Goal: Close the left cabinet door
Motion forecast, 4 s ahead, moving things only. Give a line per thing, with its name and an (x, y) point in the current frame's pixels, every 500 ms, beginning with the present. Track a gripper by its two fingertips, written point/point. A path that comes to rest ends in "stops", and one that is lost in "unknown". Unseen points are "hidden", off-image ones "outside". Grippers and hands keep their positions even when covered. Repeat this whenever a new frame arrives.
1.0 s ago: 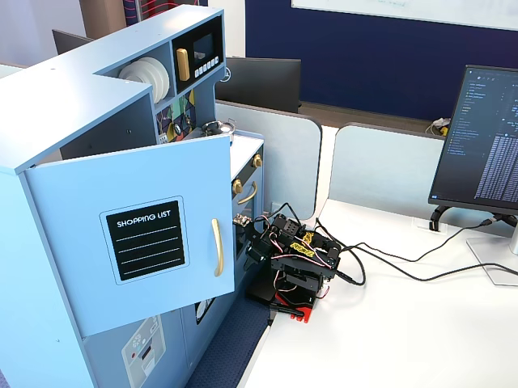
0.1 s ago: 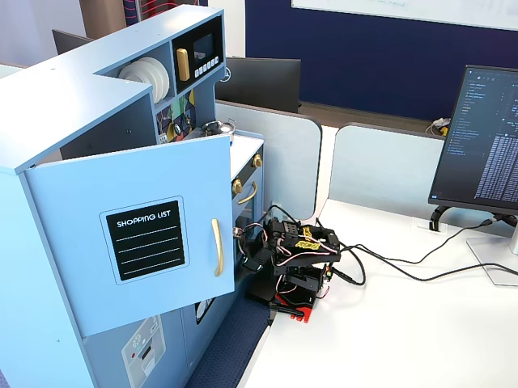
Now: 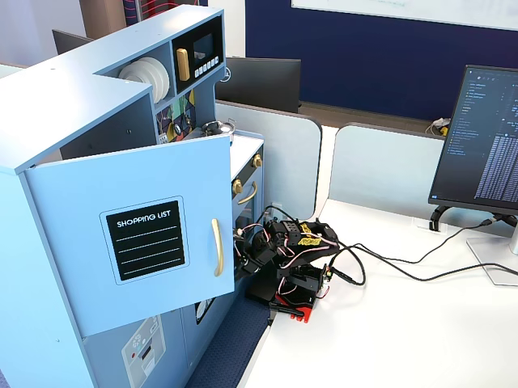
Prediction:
blue shopping list cabinet door: (141, 232) (141, 232) (141, 232) (141, 232) (138, 229) (128, 222) (113, 215) (108, 212) (108, 212)
black robot gripper: (227, 276)/(234, 289) (229, 294)/(239, 305) (244, 310)/(254, 317) (235, 321)/(245, 328) (210, 312)/(220, 321) (185, 286)/(193, 297) (167, 259)/(173, 270) (188, 238)/(191, 248) (224, 248)/(230, 258)

